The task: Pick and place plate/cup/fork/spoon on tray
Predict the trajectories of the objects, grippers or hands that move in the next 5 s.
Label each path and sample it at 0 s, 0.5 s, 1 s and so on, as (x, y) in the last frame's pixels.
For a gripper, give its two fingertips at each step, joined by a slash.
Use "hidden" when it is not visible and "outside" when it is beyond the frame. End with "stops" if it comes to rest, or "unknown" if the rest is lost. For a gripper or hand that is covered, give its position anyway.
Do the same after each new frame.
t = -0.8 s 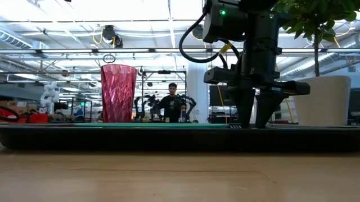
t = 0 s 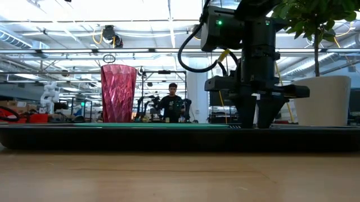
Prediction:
black tray: (181, 138) (177, 138) (173, 138) (171, 138) (171, 138) (171, 138) (167, 138) stops
pink textured cup: (118, 93) (116, 93) (113, 93) (112, 93) stops
green plate: (151, 125) (147, 125) (143, 125) (141, 125) (141, 125) (141, 125) (137, 125) stops
metal fork: (237, 127) (237, 125) (237, 124) (236, 124) (232, 124) (231, 126) (228, 127) stops
metal spoon: (263, 126) (261, 126) (259, 125) (258, 125) (257, 125) (256, 126) stops
robot's left gripper: outside outside outside outside outside outside outside outside outside outside (88, 7)/(88, 6)
robot's right gripper: (245, 136)/(256, 137) (250, 137)/(254, 137) (242, 135)/(246, 136) (234, 117)/(238, 117) (228, 123)/(232, 124) (233, 132)/(237, 133) (229, 132)/(233, 133) (224, 130)/(235, 134) (219, 111)/(232, 116) (227, 70)/(233, 77) (248, 76)/(248, 77)

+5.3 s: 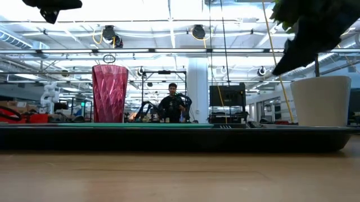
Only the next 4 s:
robot's left gripper: (82, 4)/(81, 4) outside (85, 10)/(85, 9) (86, 26)/(86, 26) (81, 38)/(81, 38) (85, 44)/(84, 43) (85, 40)/(85, 40) (90, 45)/(90, 44) (90, 46)/(90, 45)
robot's right gripper: (271, 64)/(270, 69) (270, 27)/(266, 34) (268, 44)/(264, 50) (273, 45)/(269, 51) (281, 57)/(276, 62) (278, 61)/(273, 66) (282, 56)/(277, 61) (283, 55)/(278, 60) (279, 52)/(275, 57)

